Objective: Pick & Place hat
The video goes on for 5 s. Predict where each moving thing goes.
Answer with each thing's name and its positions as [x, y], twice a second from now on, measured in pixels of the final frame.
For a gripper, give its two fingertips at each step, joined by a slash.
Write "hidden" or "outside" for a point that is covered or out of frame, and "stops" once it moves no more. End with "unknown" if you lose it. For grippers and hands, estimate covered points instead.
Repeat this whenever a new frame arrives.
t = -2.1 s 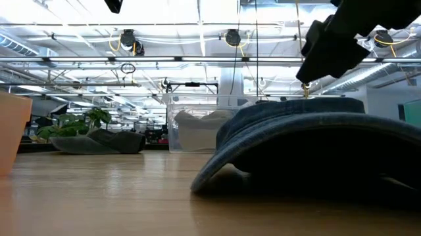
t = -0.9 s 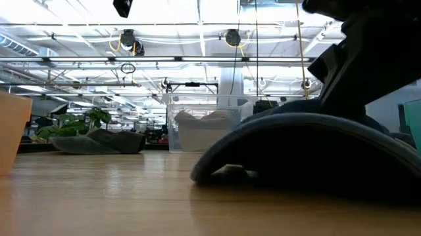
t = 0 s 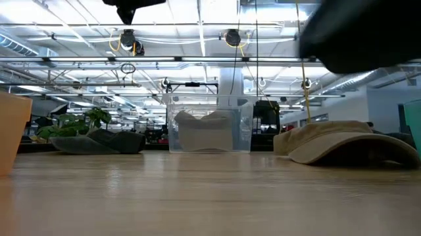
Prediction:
robot's left gripper: outside [166, 2]/[165, 0] [164, 8]/[163, 6] [165, 5]/[164, 3] [165, 3]/[165, 1] [165, 3]/[165, 1] [165, 2]/[165, 0] [165, 2]/[165, 0] outside outside outside

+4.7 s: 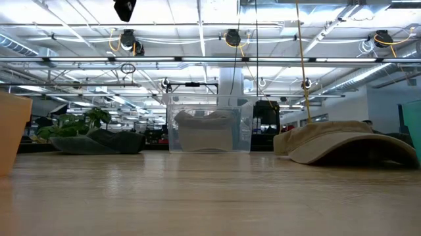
teal plastic bin: [414, 130] [407, 137] stops
robot's left gripper: outside outside outside outside outside outside outside outside outside outside [173, 16]/[173, 14]
robot's right gripper: outside outside outside outside outside outside outside outside [317, 48]/[317, 48] [332, 106]/[332, 106] [338, 107]/[338, 107]

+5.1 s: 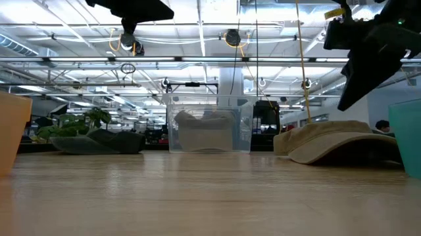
dark gray visor: [380, 144] [380, 144] [380, 144] [380, 144] [380, 144] [380, 144] [366, 135] [343, 120] [319, 105] [319, 109] [322, 114]
tan visor: [345, 144] [345, 144] [345, 144] [345, 144] [345, 144] [345, 144] [341, 145] [333, 146] [325, 147] stops
robot's right gripper: [341, 108]/[341, 108] [344, 107]/[344, 107] [369, 119]/[370, 118] [364, 116]/[370, 114] [368, 128]/[376, 125] [368, 133]/[372, 131] [363, 132]/[364, 132] [330, 114]/[330, 114] [306, 80]/[306, 80] [298, 94]/[298, 94] [282, 13]/[279, 21]

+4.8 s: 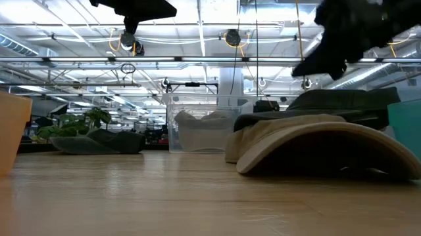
dark gray visor: [322, 114] [322, 114] [322, 114] [322, 114] [322, 114] [322, 116] [295, 95] [218, 54] [176, 97] [184, 134] [191, 132]
robot's left gripper: [176, 12]/[176, 11] [177, 4]/[177, 2] outside outside outside outside outside outside outside outside [177, 54]/[162, 38]
robot's right gripper: [294, 75]/[294, 76] outside [242, 18]/[243, 19] [305, 55]/[307, 59] [290, 88]/[298, 93] [303, 111]/[309, 115] [313, 103]/[313, 103] [239, 19]/[239, 19] [201, 87]/[201, 87] [235, 62]/[231, 63] [298, 14]/[287, 32]

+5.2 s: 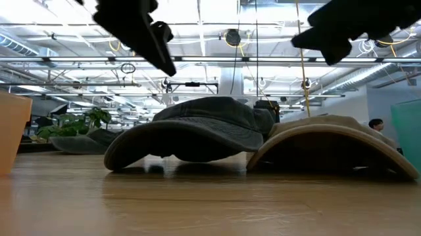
dark gray visor: [191, 132] [191, 132] [191, 127] [152, 68] [49, 18] hidden hidden hidden hidden hidden hidden
tan visor: [329, 147] [329, 147] [323, 147] [309, 146] stops
orange plastic bin: [12, 132] [12, 132] [12, 132] [12, 132] [12, 132] [12, 132] [12, 132] [12, 132] [20, 133] [23, 133] [26, 133]
robot's left gripper: [175, 73]/[163, 65] [189, 118]/[183, 106] [182, 124]/[181, 124] [146, 28]/[146, 28] outside outside outside outside outside outside outside
robot's right gripper: [307, 21]/[295, 39] [340, 22]/[321, 39] [338, 23]/[320, 39] [341, 24]/[322, 40] [360, 13]/[336, 31] [358, 3]/[334, 24] [352, 4]/[330, 24] [352, 6]/[331, 26] [353, 7]/[331, 26] [348, 10]/[328, 29] [349, 13]/[329, 31]

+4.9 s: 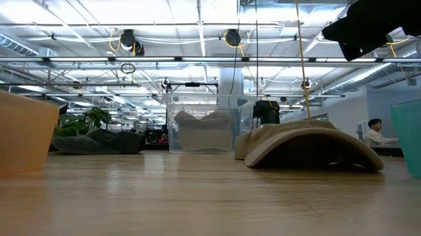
robot's right gripper: [349, 13]/[329, 31] [349, 12]/[329, 30] [349, 8]/[328, 27] [354, 6]/[333, 26] [355, 4]/[334, 24] [356, 6]/[334, 26] stops

